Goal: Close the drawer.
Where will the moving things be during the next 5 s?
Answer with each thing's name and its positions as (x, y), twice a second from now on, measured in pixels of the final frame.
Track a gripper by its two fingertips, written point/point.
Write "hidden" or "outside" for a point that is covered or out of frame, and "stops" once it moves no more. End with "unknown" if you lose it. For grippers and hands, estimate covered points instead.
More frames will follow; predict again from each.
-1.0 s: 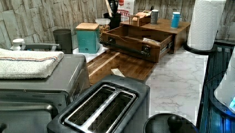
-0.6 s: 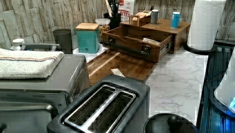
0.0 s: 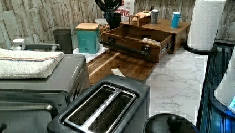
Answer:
wooden drawer with black handle: (137, 42) (137, 42) (137, 42) (137, 42) (137, 42) (137, 42) (137, 42) (140, 41) (143, 40) (147, 38) (151, 36)
black robot gripper: (110, 25)/(112, 25) (111, 35)/(113, 34) (114, 44)/(117, 43) (115, 52)/(117, 51) (113, 60)/(116, 59) (116, 60)/(118, 60) (117, 57)/(120, 57) (121, 53)/(123, 53) (124, 49)/(127, 49) (131, 44)/(133, 44) (136, 41)/(139, 40)

